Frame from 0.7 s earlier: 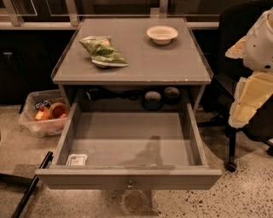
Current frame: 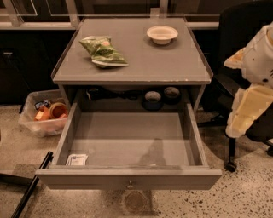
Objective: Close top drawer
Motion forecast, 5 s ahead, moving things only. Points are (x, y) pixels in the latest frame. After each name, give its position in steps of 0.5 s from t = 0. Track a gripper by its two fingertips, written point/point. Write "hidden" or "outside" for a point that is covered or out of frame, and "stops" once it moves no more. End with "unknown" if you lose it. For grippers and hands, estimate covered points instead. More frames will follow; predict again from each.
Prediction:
gray drawer with metal knob: (130, 137) (130, 137) (130, 137) (130, 137) (130, 137) (130, 137) (130, 136) (130, 133) (131, 125) (131, 116) (131, 112)
white printed packet: (77, 161) (77, 161) (77, 161) (77, 161) (77, 161) (77, 161) (77, 159) (78, 156) (82, 143) (85, 131) (86, 126)
dark blue tape roll: (152, 100) (152, 100) (152, 100) (152, 100) (152, 100) (152, 100) (152, 100) (152, 98) (152, 90) (151, 84) hidden
gripper with yellow fingers: (231, 134)/(225, 63) (216, 172)/(211, 99) (199, 192)/(195, 141) (181, 205)/(179, 185) (170, 206)/(169, 197) (162, 201)/(162, 193) (157, 194)/(157, 188) (154, 195)/(154, 179) (152, 200)/(156, 161) (151, 196)/(156, 146) (145, 181)/(150, 138)

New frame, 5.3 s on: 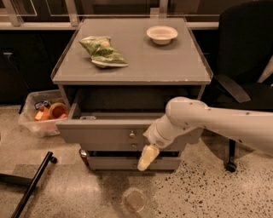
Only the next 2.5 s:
gray drawer with metal knob: (132, 109) (132, 103) (133, 99) stops
gripper with yellow fingers: (140, 169)/(144, 134) (138, 161)/(146, 123) (135, 150)/(145, 117) (136, 147)/(145, 115) (136, 145)/(146, 114) (142, 149)/(152, 116)

